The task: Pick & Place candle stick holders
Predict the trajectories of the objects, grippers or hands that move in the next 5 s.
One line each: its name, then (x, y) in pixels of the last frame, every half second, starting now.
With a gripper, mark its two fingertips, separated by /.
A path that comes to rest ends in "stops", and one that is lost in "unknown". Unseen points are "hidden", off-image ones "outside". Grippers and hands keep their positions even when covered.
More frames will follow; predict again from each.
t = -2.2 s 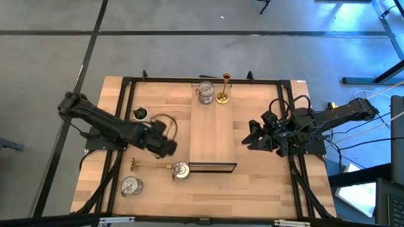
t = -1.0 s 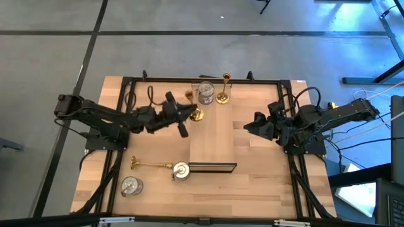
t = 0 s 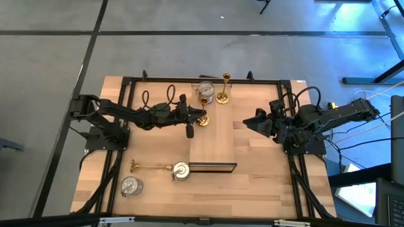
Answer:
robot's left gripper: (207, 112)/(207, 113) (207, 112)/(207, 112) (207, 113)/(207, 113) (207, 111)/(207, 113) (207, 111)/(208, 114) (207, 112)/(208, 115) (206, 111)/(208, 114) (206, 111)/(208, 116) (203, 108)/(205, 113) (192, 119)/(194, 124) (189, 141)/(189, 144)
robot's right gripper: (246, 125)/(243, 122) (246, 126)/(243, 122) (246, 126)/(243, 122) (246, 126)/(243, 122) (246, 126)/(243, 122) (246, 125)/(243, 122) (246, 125)/(243, 122) (246, 126)/(243, 122) (246, 126)/(242, 123) (245, 127)/(242, 123) (252, 144)/(246, 140)

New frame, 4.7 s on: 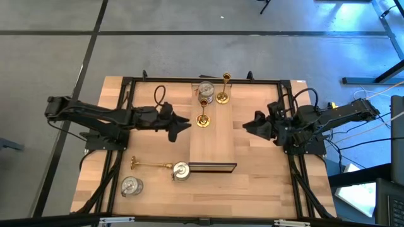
robot's left gripper: (190, 121)/(192, 126) (187, 150)/(187, 152) (184, 176)/(186, 177) (185, 170)/(188, 173) (181, 172)/(184, 175) (176, 171)/(176, 171) (179, 169)/(179, 169) (177, 172)/(177, 172) (170, 171)/(170, 171) (167, 171)/(167, 171) (187, 163)/(187, 163)
robot's right gripper: (246, 130)/(242, 126) (257, 153)/(250, 149) (265, 166)/(257, 161) (265, 168)/(257, 163) (264, 168)/(256, 162) (263, 167)/(256, 162) stops

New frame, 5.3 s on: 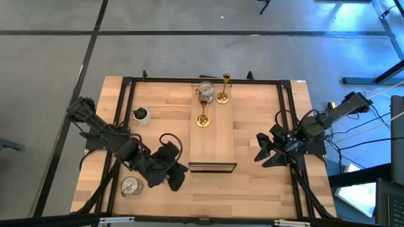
glass jar with silver lid: hidden (172, 174) (172, 175) (173, 177) (176, 180) (181, 187) (184, 193) (184, 193) (184, 193) (185, 192) (187, 190)
robot's left gripper: (188, 170)/(188, 170) (163, 166)/(163, 166) (151, 170)/(151, 170) (158, 157)/(158, 157) (172, 165)/(172, 165) (180, 178)/(180, 178) (174, 189)/(174, 189) (178, 178)/(178, 178) (173, 183)/(173, 183) (178, 200)/(178, 200) (171, 192)/(171, 192)
robot's right gripper: (262, 167)/(255, 161) (257, 162)/(252, 155) (243, 164)/(240, 158) (237, 167)/(235, 161) (237, 166)/(235, 160) (238, 171)/(236, 165) (228, 202)/(228, 193) (226, 211)/(226, 199) (230, 215)/(232, 201) (224, 208)/(227, 195) (223, 205)/(226, 191)

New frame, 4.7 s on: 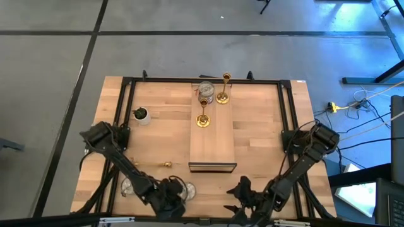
glass jar with silver lid: (186, 191) (190, 192) (195, 196) (197, 198) (197, 198) (197, 199) (197, 199) (201, 195) (205, 194) (202, 188) (205, 194)
robot's left gripper: (183, 201)/(183, 201) (174, 187)/(174, 187) (191, 187)/(191, 187) (190, 193)/(190, 193) (187, 194)/(187, 194) (188, 193)/(188, 193) (185, 201)/(185, 201) (194, 200)/(194, 200) (198, 198)/(198, 198) (193, 200)/(194, 200) (189, 192)/(190, 192)
robot's right gripper: (224, 206)/(226, 193) (223, 205)/(226, 192) (223, 204)/(226, 191) (218, 210)/(220, 197) (211, 199)/(214, 185) (211, 208)/(212, 193) (208, 205)/(210, 187) (207, 203)/(210, 185) (204, 203)/(207, 186) (199, 197)/(203, 181) (202, 204)/(205, 188)

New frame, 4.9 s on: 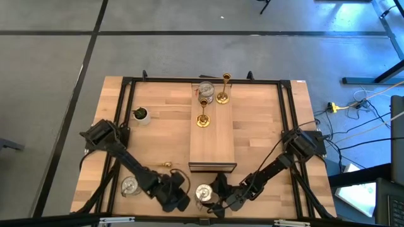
glass jar with silver lid: (204, 194) (209, 197) (206, 193) (206, 192) (206, 192) (209, 197) (207, 197) (201, 196) (192, 193) (182, 190) (173, 182)
robot's left gripper: (185, 194)/(185, 194) (199, 194)/(199, 194) (199, 199)/(199, 199) (198, 203)/(198, 203) (192, 194)/(192, 194) (202, 195)/(202, 195) (201, 198)/(201, 198) (198, 197)/(198, 197) (179, 180)/(179, 180) (178, 179)/(178, 179) (171, 180)/(171, 180)
robot's right gripper: (202, 204)/(205, 187) (203, 205)/(205, 188) (202, 202)/(205, 186) (201, 203)/(204, 187) (201, 204)/(204, 188) (201, 205)/(204, 189) (201, 205)/(204, 190) (201, 217)/(200, 201) (197, 222)/(195, 204) (185, 210)/(181, 191) (169, 191)/(165, 170)

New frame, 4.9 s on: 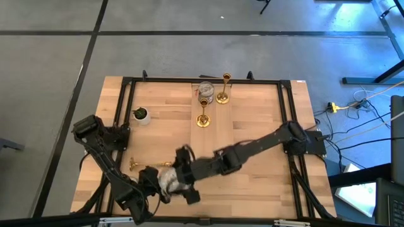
glass jar with silver lid: (170, 182) (192, 187) (210, 181) (220, 167) (225, 139) (230, 120) (232, 118) (229, 117) (226, 117) stops
robot's left gripper: (171, 180)/(171, 180) (175, 174)/(175, 174) (178, 167)/(178, 167) (181, 159)/(182, 159) (184, 149)/(184, 149) (181, 143)/(181, 143) stops
robot's right gripper: (170, 193)/(166, 173) (199, 208)/(190, 185) (212, 194)/(203, 172) (224, 182)/(209, 166) (232, 153)/(218, 140) (222, 141)/(215, 126) (225, 130)/(221, 115) (221, 125)/(220, 111) (217, 128)/(217, 114) stops

